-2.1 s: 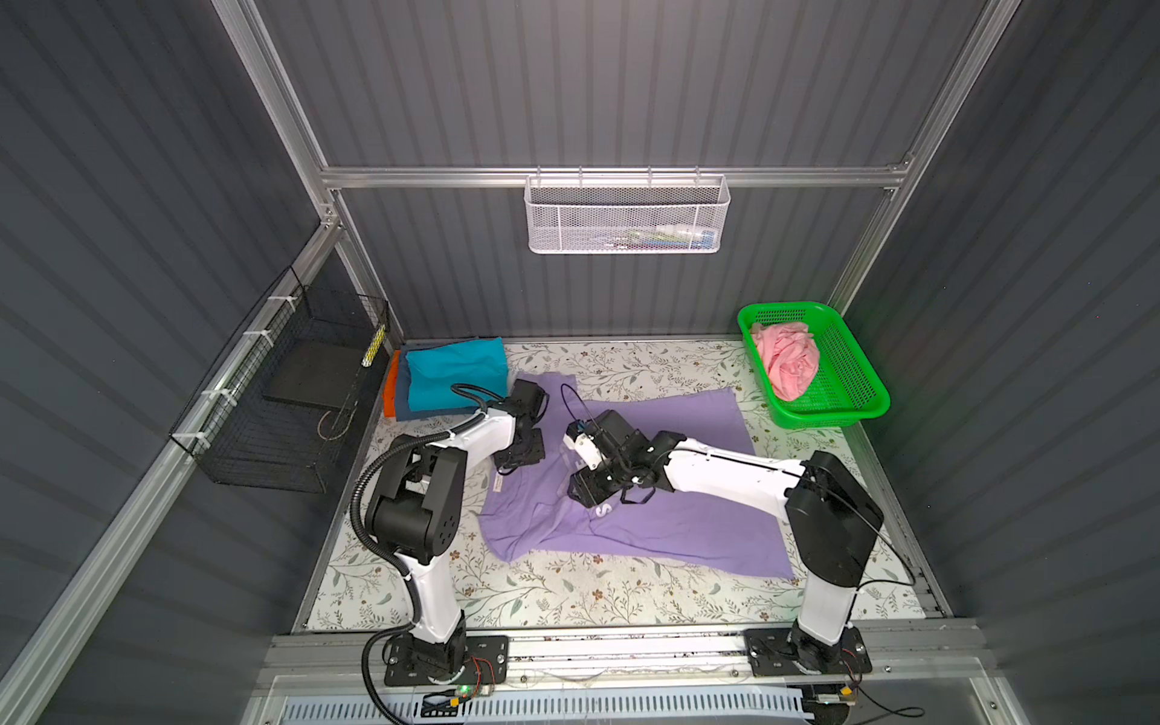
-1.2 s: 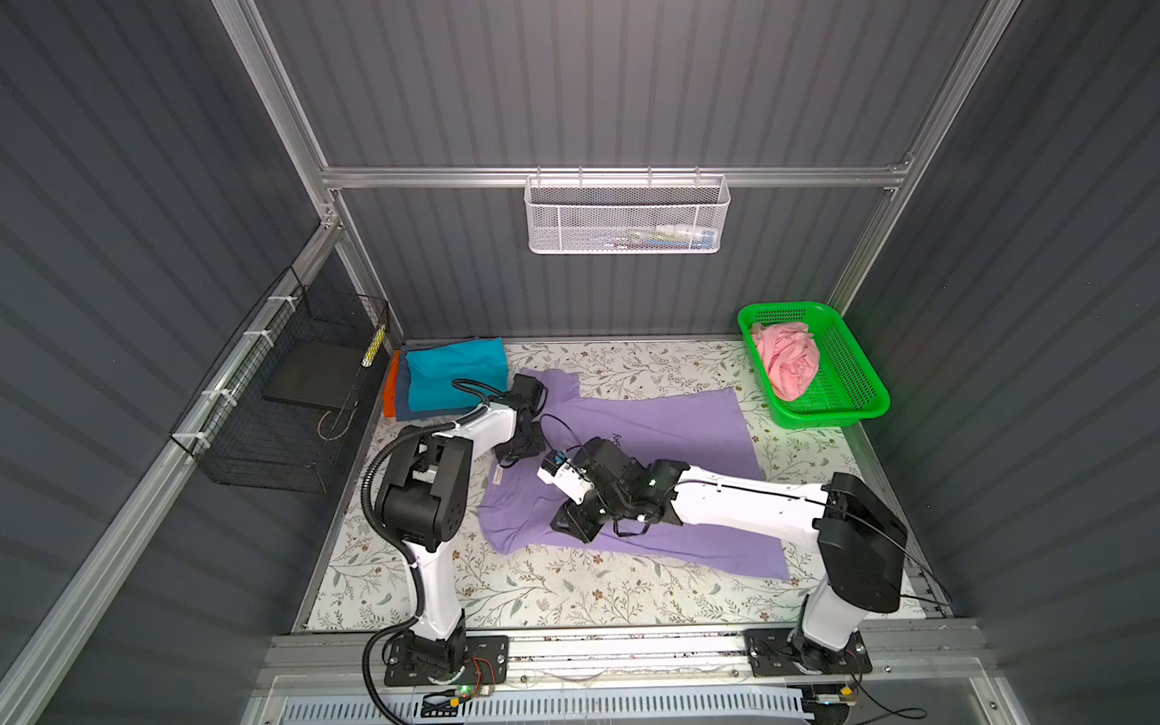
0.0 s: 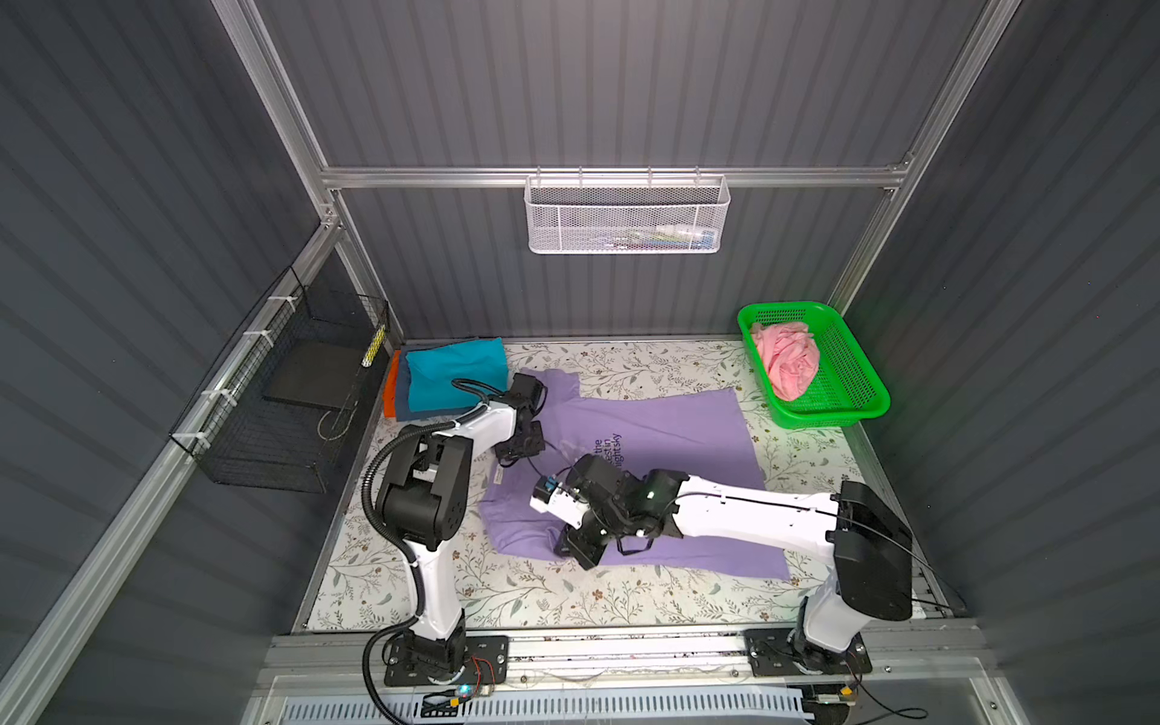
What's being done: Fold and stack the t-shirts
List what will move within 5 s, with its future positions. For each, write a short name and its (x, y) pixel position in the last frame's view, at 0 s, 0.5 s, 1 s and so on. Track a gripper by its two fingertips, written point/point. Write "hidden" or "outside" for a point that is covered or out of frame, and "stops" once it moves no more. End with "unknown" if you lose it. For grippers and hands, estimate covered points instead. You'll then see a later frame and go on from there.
robot's left gripper: (518, 453)/(529, 451) (518, 450)/(531, 447) (508, 436)/(529, 432) (504, 509)/(523, 506) (496, 507)/(518, 502) (502, 482)/(524, 477) (481, 533)/(506, 525) (489, 478)/(513, 470) (511, 426)/(534, 419) (530, 373)/(546, 371) (517, 388)/(542, 385)
robot's right gripper: (557, 553)/(557, 553) (568, 587)/(575, 572) (681, 503)/(695, 501) (716, 513)/(744, 519) (715, 473)/(739, 481) (720, 470)/(748, 483) (728, 491)/(752, 503) (733, 509)/(741, 513) (744, 531)/(749, 534) (742, 457)/(752, 460) (709, 383)/(731, 386)

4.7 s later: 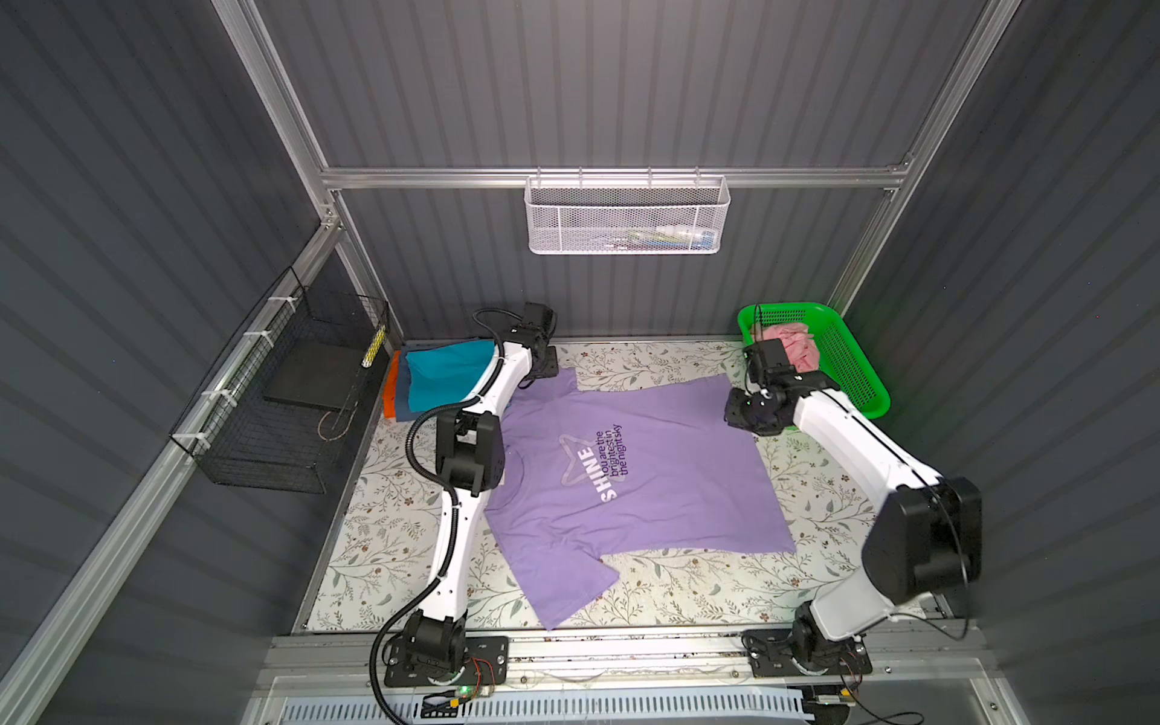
robot's left gripper: (529, 371)/(547, 369) (512, 391)/(537, 388) (499, 392)/(529, 388) (499, 395)/(530, 390) (511, 393)/(515, 392) (517, 394)/(517, 394) (510, 390)/(511, 389) (508, 383)/(508, 383) (511, 383)/(512, 383) stops
robot's right gripper: (730, 418)/(742, 422) (712, 375)/(734, 377) (709, 379)/(735, 381) (697, 383)/(727, 387) (706, 387)/(719, 390) (715, 384)/(715, 384) (719, 372)/(720, 372) (716, 377)/(722, 378) (711, 369)/(731, 374) (700, 375)/(734, 387) (707, 375)/(719, 380)

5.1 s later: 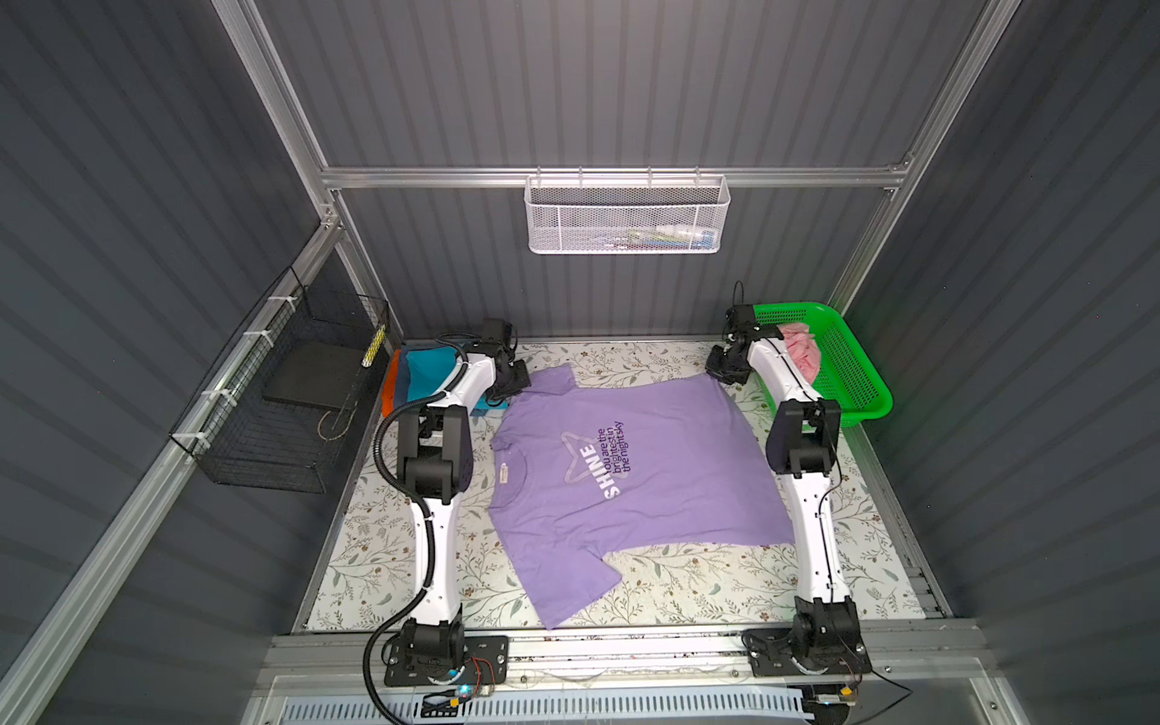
robot's left gripper: (517, 388)/(518, 388) (518, 387)/(519, 387) (513, 383)/(513, 383) (505, 412)/(506, 412) (504, 446)/(505, 446) (488, 433)/(501, 428) (532, 402)/(562, 402) (547, 407)/(574, 411) (555, 417)/(556, 417) (574, 458)/(575, 458) (557, 458)/(585, 464)
robot's right gripper: (710, 376)/(715, 378) (715, 379)/(716, 379) (724, 376)/(725, 376) (733, 396)/(733, 396) (734, 408)/(739, 410) (735, 399)/(749, 403) (732, 401)/(736, 403) (726, 409)/(731, 410) (719, 411)/(724, 412) stops

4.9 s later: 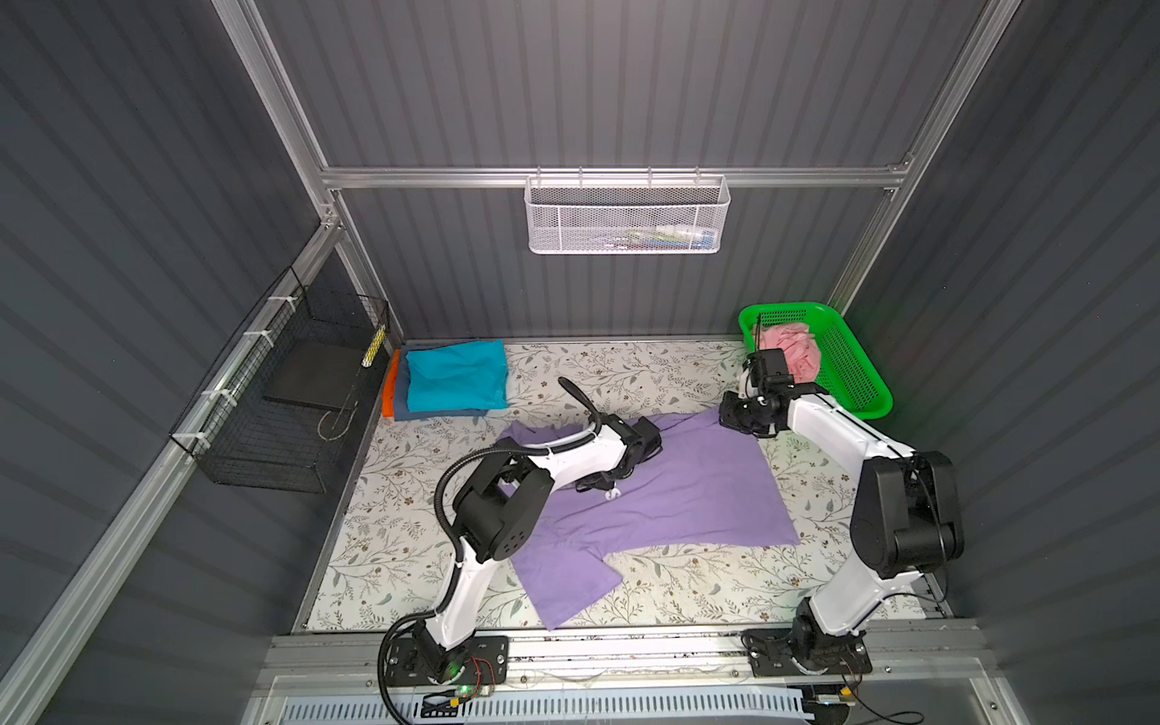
robot's left gripper: (559, 469)/(583, 474) (545, 427)/(566, 429) (541, 429)/(556, 430) (536, 435)/(537, 435) (527, 434)/(550, 434) (526, 434)/(544, 432) (531, 433)/(545, 431) (537, 433)/(539, 433) (528, 432)/(530, 432) (529, 457)/(530, 457) (516, 508)/(523, 507)

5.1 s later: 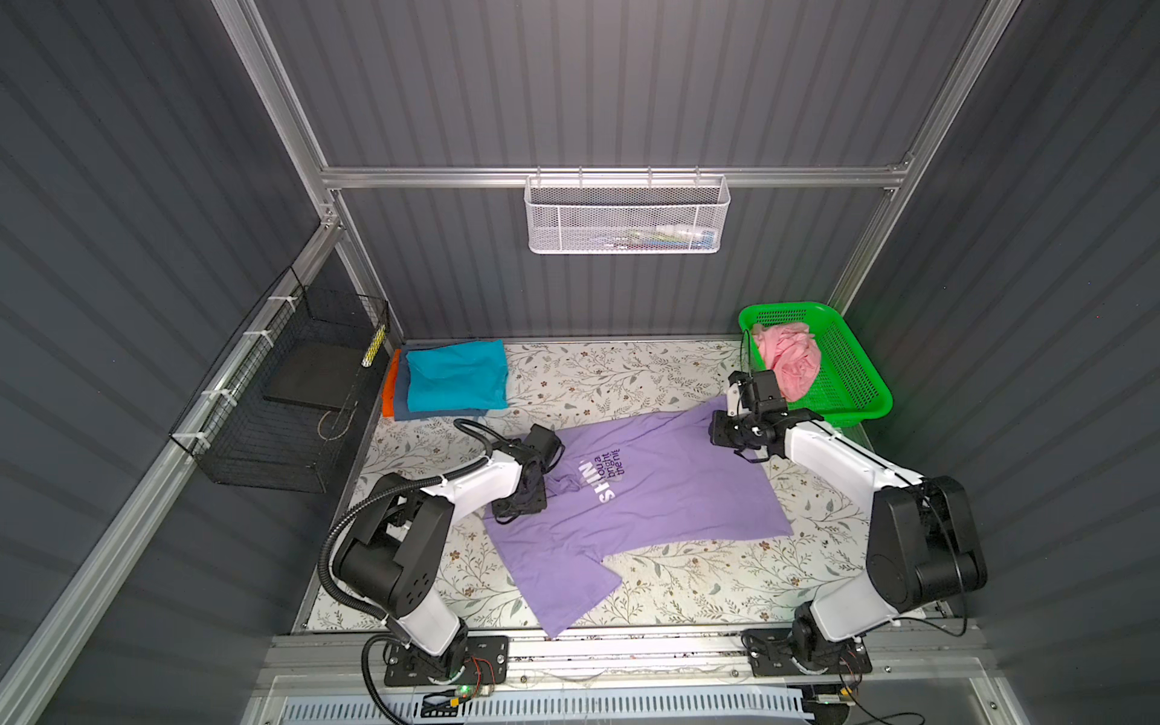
robot's left gripper: (508, 509)/(526, 506) (503, 453)/(514, 451) (497, 459)/(505, 456) (497, 442)/(504, 439) (526, 433)/(537, 430) (564, 460)/(575, 458) (559, 464)/(571, 462) (552, 469)/(565, 468) (568, 454)/(581, 454) (564, 467)/(577, 467) (564, 467)/(577, 467)
robot's right gripper: (708, 431)/(715, 432) (662, 411)/(665, 411) (574, 460)/(577, 460) (590, 480)/(590, 480) (643, 407)/(649, 406) (670, 418)/(677, 418) (708, 452)/(713, 453) (736, 430)/(743, 433) (724, 439)/(729, 441) (746, 431)/(755, 435) (733, 422)/(744, 429)

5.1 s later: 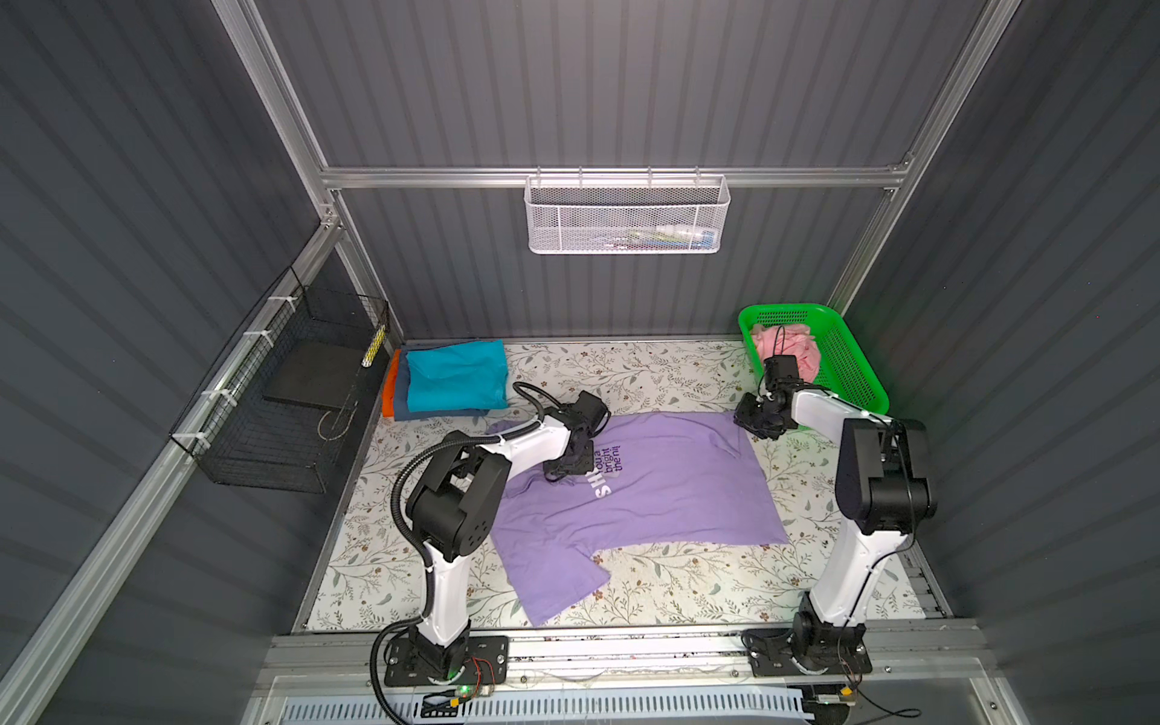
purple t-shirt: (620, 495) (610, 497) (600, 500) (591, 502) stops
robot's left gripper: (564, 467)/(577, 467) (558, 473)/(569, 473) (530, 479)/(541, 478) (530, 479)/(541, 478) (530, 479)/(541, 478) (530, 479)/(541, 479) (530, 479)/(541, 479) (531, 469)/(547, 469) (525, 492)/(535, 491) (532, 617)/(558, 623) (508, 629)/(539, 627)
robot's right gripper: (733, 421)/(744, 427) (731, 423)/(747, 431) (710, 432)/(725, 438) (695, 425)/(708, 431) (690, 422)/(702, 427) (692, 415)/(694, 416) (691, 388)/(693, 389) (693, 389)/(705, 395) (711, 424)/(726, 428) (725, 503)/(748, 510) (721, 506)/(745, 513)

